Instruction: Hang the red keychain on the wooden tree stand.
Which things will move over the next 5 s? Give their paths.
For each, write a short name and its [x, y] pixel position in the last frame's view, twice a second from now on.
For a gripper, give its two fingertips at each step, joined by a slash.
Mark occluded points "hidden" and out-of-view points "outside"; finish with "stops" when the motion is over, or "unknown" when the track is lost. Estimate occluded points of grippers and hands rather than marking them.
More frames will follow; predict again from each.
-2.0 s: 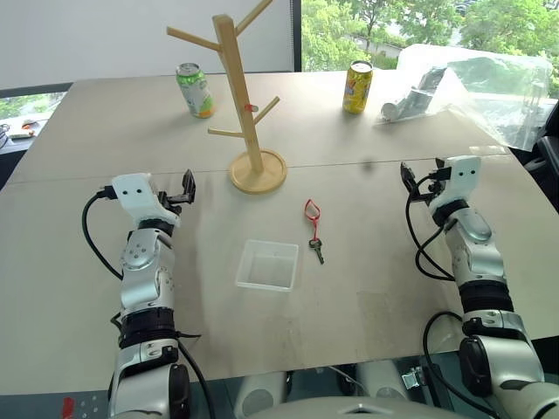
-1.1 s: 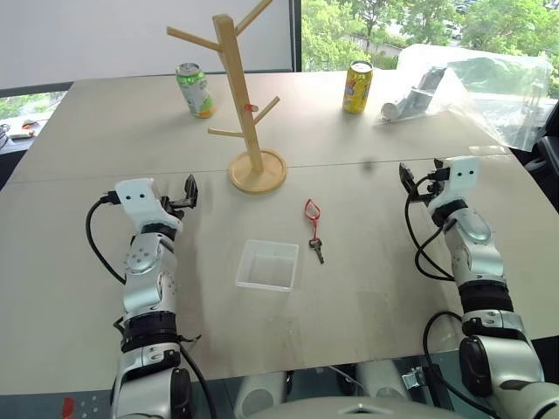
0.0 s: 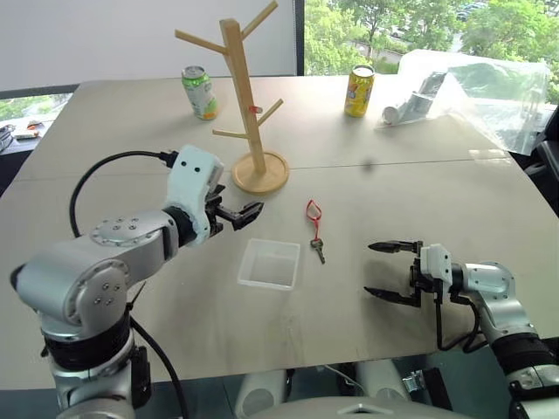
clear plastic container: [268, 265] [268, 265] [269, 265] [270, 264] [243, 254] [143, 226] [52, 205] [61, 224] [56, 228] [50, 232] [44, 237]
left gripper: [264, 203]/[222, 187] [253, 247]/[216, 226] [257, 250]/[225, 235] [260, 251]/[233, 242] [236, 246]/[226, 244] [137, 230]/[128, 231] [47, 221]/[40, 223] [39, 211]/[31, 230] [99, 235]/[78, 247] [175, 266]/[149, 254] [251, 296]/[220, 260]
right gripper: [363, 287]/[368, 246] [359, 282]/[363, 242] [358, 280]/[364, 240] [357, 278]/[364, 239] [356, 276]/[364, 236] [356, 270]/[365, 232] [356, 266]/[366, 227] [356, 262]/[366, 224] [344, 248]/[360, 218] [328, 230]/[352, 209] [313, 212]/[344, 201]

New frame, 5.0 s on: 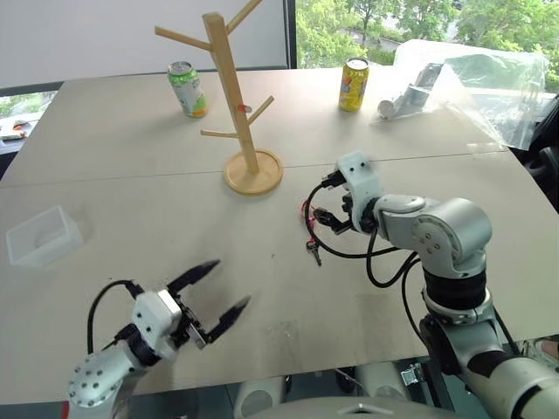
red keychain with key: [312, 232] [312, 232] [312, 232] [310, 232] [291, 201] [252, 121] [247, 121] [263, 114] [262, 131] [259, 134] [252, 134]
left gripper: [251, 296]/[220, 260] [256, 304]/[226, 267] [256, 301]/[226, 266] [256, 299]/[226, 264] [261, 253]/[226, 220] [266, 140]/[222, 113] [252, 158]/[204, 148] [250, 161]/[202, 151] [252, 157]/[204, 147] [254, 155]/[205, 145] [252, 154]/[200, 143]
right gripper: [313, 212]/[344, 201] [295, 221]/[324, 207] [290, 230]/[318, 217] [300, 228]/[312, 222] [289, 196]/[294, 192] [249, 120]/[255, 113] [243, 121]/[249, 113] [258, 112]/[264, 106] [259, 128]/[265, 123] [259, 133]/[265, 127] [250, 135]/[279, 123]

